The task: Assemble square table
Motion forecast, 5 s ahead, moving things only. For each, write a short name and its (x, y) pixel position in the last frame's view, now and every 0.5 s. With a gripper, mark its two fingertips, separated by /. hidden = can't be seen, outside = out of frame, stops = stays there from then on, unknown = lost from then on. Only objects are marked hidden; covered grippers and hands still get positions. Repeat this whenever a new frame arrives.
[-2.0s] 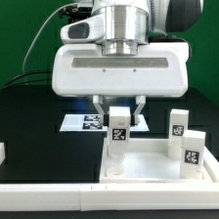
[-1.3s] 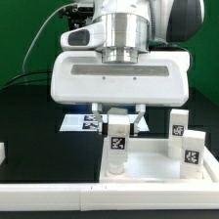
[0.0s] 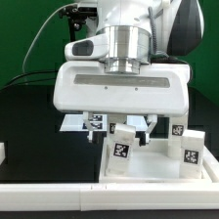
white table leg with tags: (121, 151) (121, 151) (121, 151) (121, 151) (123, 151) (124, 152) (125, 153) (126, 153) (126, 153) (124, 153) (123, 153)
white square tabletop with attached legs: (154, 160) (154, 160) (154, 160) (154, 160) (155, 160) (156, 160) (157, 160) (157, 160) (157, 160) (157, 160) (159, 161)
gripper: (98, 143)/(139, 145) (93, 139)/(138, 139) (103, 141)/(147, 140) (111, 142)/(138, 142) (116, 142)/(133, 144) (120, 142)/(127, 147) (117, 140)/(132, 149) (109, 140)/(148, 145) (102, 146)/(145, 145) (112, 145)/(131, 147) (111, 144)/(119, 149)

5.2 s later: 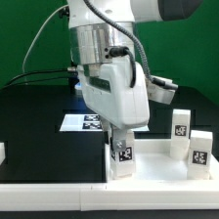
gripper: (111, 144)/(117, 149) (109, 140)/(134, 147) (102, 142)/(145, 144) (105, 146)/(139, 145) (114, 145)/(132, 147) (118, 143)/(129, 149) (123, 143)/(128, 150) (109, 141)/(145, 147) (106, 144)/(151, 144) (112, 144)/(137, 146) (119, 142)/(130, 147)

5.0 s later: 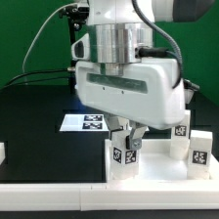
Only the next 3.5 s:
gripper: (119, 142)/(130, 147) (119, 142)/(128, 149) (105, 144)/(143, 150) (107, 147)/(152, 145) (116, 147)/(136, 147) (118, 146)/(133, 150) (119, 145)/(128, 151) (126, 145)/(123, 151)

